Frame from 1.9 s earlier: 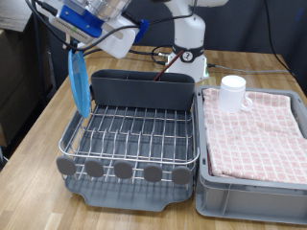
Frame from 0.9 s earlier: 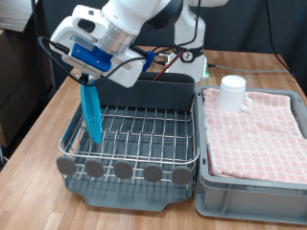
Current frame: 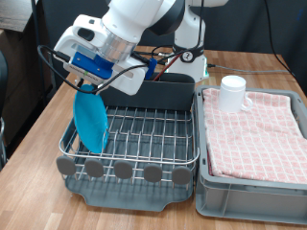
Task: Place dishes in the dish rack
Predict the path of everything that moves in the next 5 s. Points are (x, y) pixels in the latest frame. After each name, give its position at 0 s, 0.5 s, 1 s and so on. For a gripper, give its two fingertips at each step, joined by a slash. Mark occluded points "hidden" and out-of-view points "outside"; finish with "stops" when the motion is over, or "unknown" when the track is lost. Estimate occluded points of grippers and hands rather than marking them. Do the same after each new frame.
gripper: (82, 87)/(89, 91) (78, 85)/(108, 95) (76, 76)/(112, 85) (76, 55)/(113, 63) (92, 51)/(130, 57) (141, 50)/(179, 52) (176, 51)/(212, 52) (187, 49)/(223, 49) (228, 40)/(262, 40) (258, 33)/(288, 34) (249, 49)/(275, 47)

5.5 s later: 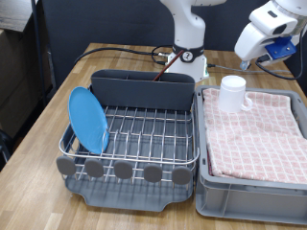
white mug: (233, 94) (233, 94) (233, 94) (233, 94) (233, 94) (233, 94) (233, 94) (238, 88) (247, 81) (247, 78) (238, 78)
gripper: (245, 67)/(266, 60) (251, 73)/(272, 65) (256, 89)/(275, 80) (250, 100)/(267, 91) (243, 104)/(260, 95) (238, 107)/(252, 99) (242, 105)/(246, 102) (248, 99)/(250, 98) (258, 90)/(260, 90) (259, 86)/(261, 86) (247, 88)/(250, 88)

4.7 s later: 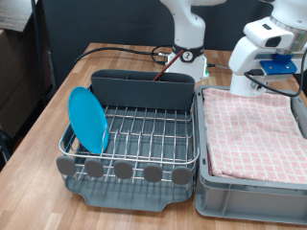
white mug: (247, 77) (231, 80) (213, 91) (208, 99) (208, 98) (203, 107) (197, 119) (191, 131) (186, 142) (196, 149) (194, 150)
gripper: (256, 87)/(259, 87) (238, 89)/(241, 89) (215, 101)/(219, 101) (212, 109)/(216, 109) (214, 106)/(217, 107) (208, 115)/(212, 115) (201, 128)/(205, 128) (194, 139)/(198, 140) (191, 150)/(195, 150) (200, 157)/(204, 157) (200, 154)/(204, 154)

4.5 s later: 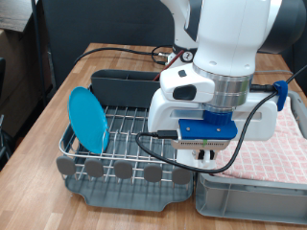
white mug: (196, 149) (194, 150) (192, 151) (190, 153) (188, 158) (186, 164) (184, 171) (182, 179) (180, 186) stops
gripper: (200, 157)/(204, 157) (200, 154)/(204, 154) (197, 155)/(201, 155) (191, 160)/(195, 160) (190, 170)/(194, 170) (190, 174)/(193, 174) (185, 175)/(192, 176) (171, 175)/(206, 177) (174, 166)/(215, 166) (176, 147)/(219, 148) (181, 120)/(226, 123)

